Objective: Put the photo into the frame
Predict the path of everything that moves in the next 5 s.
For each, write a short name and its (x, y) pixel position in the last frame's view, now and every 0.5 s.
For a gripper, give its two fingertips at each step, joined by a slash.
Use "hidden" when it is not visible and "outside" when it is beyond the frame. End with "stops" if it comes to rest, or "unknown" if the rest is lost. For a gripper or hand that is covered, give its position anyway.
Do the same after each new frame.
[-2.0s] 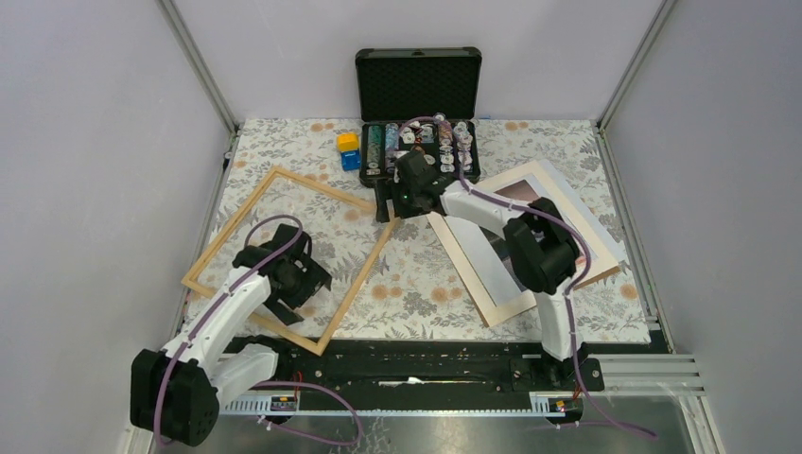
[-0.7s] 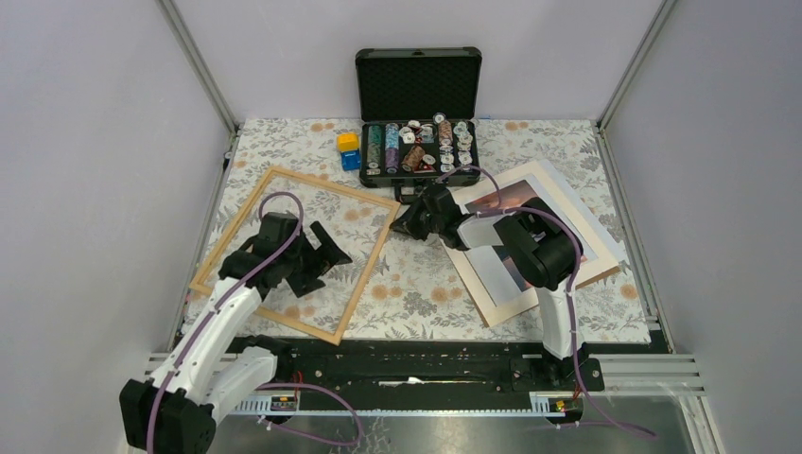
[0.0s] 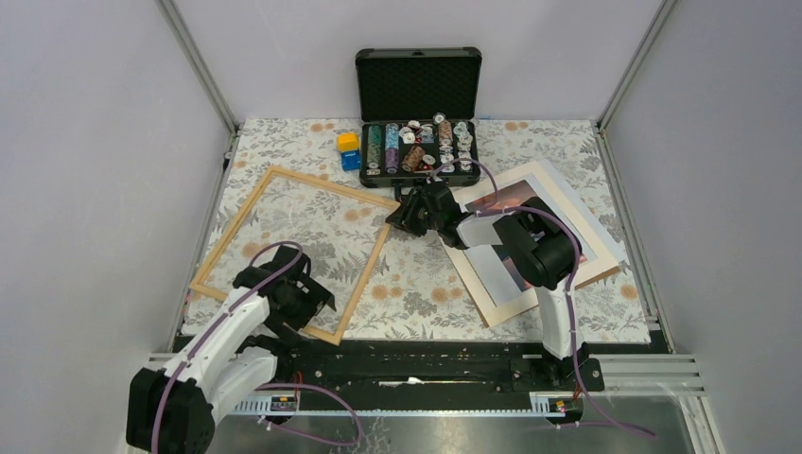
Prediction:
robot's right gripper: (386, 219)/(395, 224) (380, 207)/(399, 206) (366, 280)/(379, 282) (356, 296)/(362, 299) (351, 310)/(357, 313) (347, 311)/(348, 311) (343, 313)/(343, 313) (341, 312)/(341, 312) (337, 310)/(341, 312) (338, 299)/(341, 301) (340, 273)/(344, 276)

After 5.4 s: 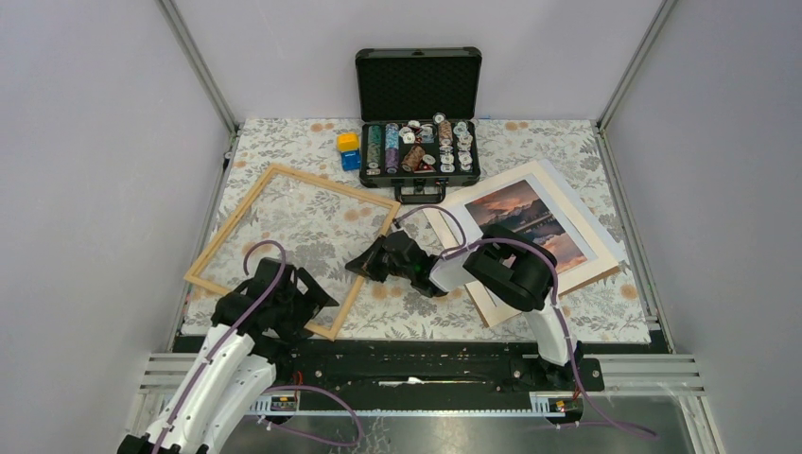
light wooden picture frame: (298, 245) (298, 244) (299, 244) (301, 246) (310, 251) (326, 261) (333, 266) stops
clear glazing sheet: (298, 245) (298, 244) (299, 243) (300, 243) (304, 238) (310, 223) (314, 207) (340, 226) (366, 245) stops
robot's left gripper: (312, 330)/(336, 302) (317, 330)/(339, 301) (304, 301)/(326, 267) (286, 182)/(322, 165) (284, 168)/(320, 154) (259, 166)/(293, 147) (277, 171)/(304, 152) (286, 197)/(309, 177) (304, 221)/(324, 200) (317, 217)/(336, 199) (332, 209)/(345, 191)
robot's right gripper: (346, 265)/(346, 265) (346, 265)/(346, 265) (344, 265)/(347, 268) (340, 247)/(343, 249) (345, 242)/(345, 242) (344, 226)/(344, 226) (354, 203)/(354, 203) (410, 224)/(410, 224) (433, 245)/(433, 245) stops

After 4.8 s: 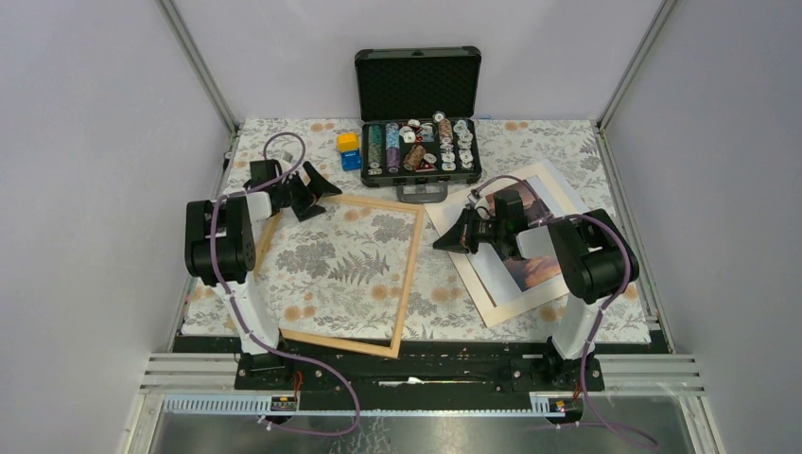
clear glazing sheet: (370, 248) (370, 248) (370, 251) (351, 257) (339, 262) (333, 264) stops
robot's left gripper: (326, 209)/(341, 192) (333, 221)/(343, 200) (333, 232)/(337, 225) (307, 222)/(307, 222) (284, 226)/(284, 226) (276, 234)/(276, 234) stops
robot's right gripper: (434, 245)/(434, 245) (433, 245)/(433, 245) (433, 247)/(433, 247) (411, 250)/(411, 250) (390, 258)/(390, 258) (382, 258)/(382, 258) stops

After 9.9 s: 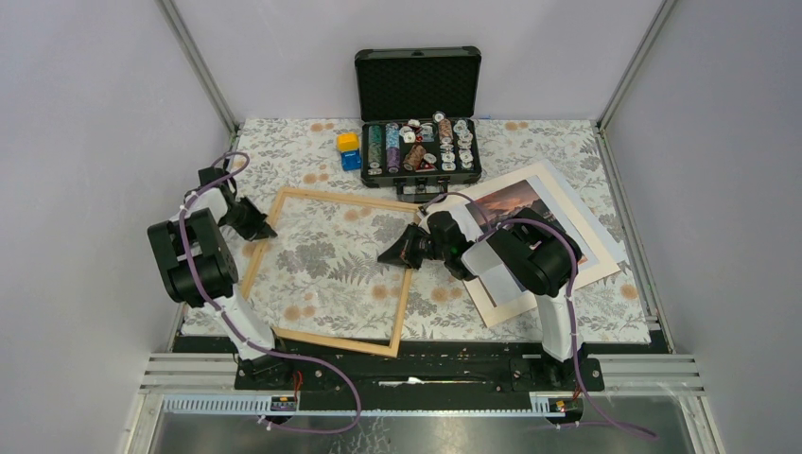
robot's left gripper: (273, 235)/(273, 235) (270, 237)/(270, 237) (270, 236)/(270, 236) (270, 236)/(270, 236) (266, 235)/(270, 232) (264, 234)/(266, 231) (259, 232)/(259, 232) (259, 230)/(259, 230) (261, 223)/(261, 223) stops
robot's right gripper: (378, 258)/(379, 259) (379, 260)/(382, 263) (384, 265)/(388, 268) (391, 267)/(393, 269) (390, 268)/(390, 268) (388, 272)/(388, 272) stops

